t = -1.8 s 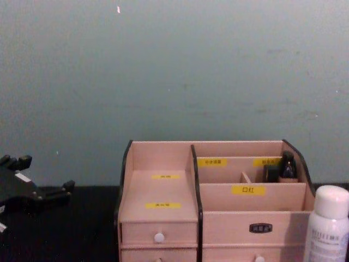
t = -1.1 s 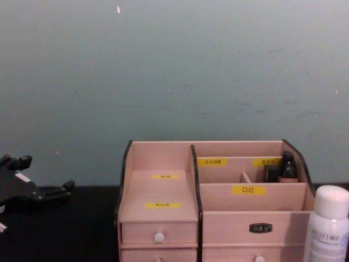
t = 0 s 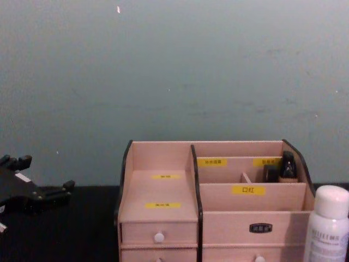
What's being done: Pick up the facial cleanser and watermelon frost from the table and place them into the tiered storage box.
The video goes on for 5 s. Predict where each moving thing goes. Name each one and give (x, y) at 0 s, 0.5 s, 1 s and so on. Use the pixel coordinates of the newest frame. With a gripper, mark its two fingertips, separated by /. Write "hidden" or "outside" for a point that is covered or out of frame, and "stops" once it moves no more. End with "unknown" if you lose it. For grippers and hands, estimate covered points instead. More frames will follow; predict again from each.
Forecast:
white spray bottle: (327, 246) (327, 246) (327, 246) (327, 246) (327, 246) (327, 246) (327, 246) (326, 246) (324, 247) (324, 245) (320, 235)
right gripper: outside outside outside outside (323, 243)/(348, 221) (312, 246)/(342, 224) (301, 250)/(335, 227) (302, 250)/(333, 230) (306, 247)/(329, 233) (306, 246)/(329, 232) (303, 236)/(325, 223)

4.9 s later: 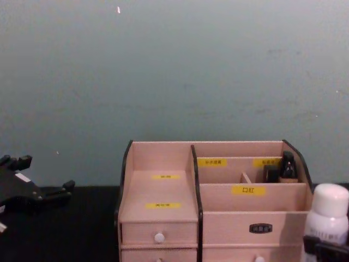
white spray bottle: (324, 244) (304, 201) (284, 158) (262, 124) (242, 126) (235, 131) (232, 143) (230, 155) (229, 161) (229, 165) (229, 165)
right gripper: (306, 245)/(329, 231) (287, 201)/(310, 190) (268, 157)/(290, 149) (248, 122)/(270, 117) (229, 124)/(250, 119) (222, 129)/(243, 124) (219, 141)/(240, 136) (217, 153)/(238, 147) (214, 158)/(239, 150) (211, 158)/(244, 148) (215, 150)/(248, 140)

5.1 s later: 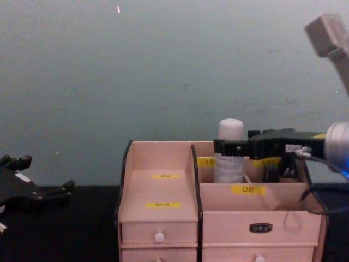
right gripper: (216, 146)/(250, 136) (257, 170)/(285, 153) outside outside outside outside outside outside outside outside outside

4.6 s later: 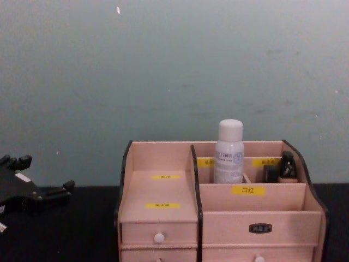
clear jar with blue lid: hidden hidden (292, 225) (254, 194) (204, 163) (176, 160) (167, 168) (165, 176) stops
right gripper: outside outside (285, 223)/(303, 191) (245, 189)/(265, 163) (193, 157)/(214, 138) (165, 153)/(185, 136) (156, 161)/(176, 145) (154, 167)/(175, 151) (152, 161)/(176, 144) (149, 154)/(178, 137) outside

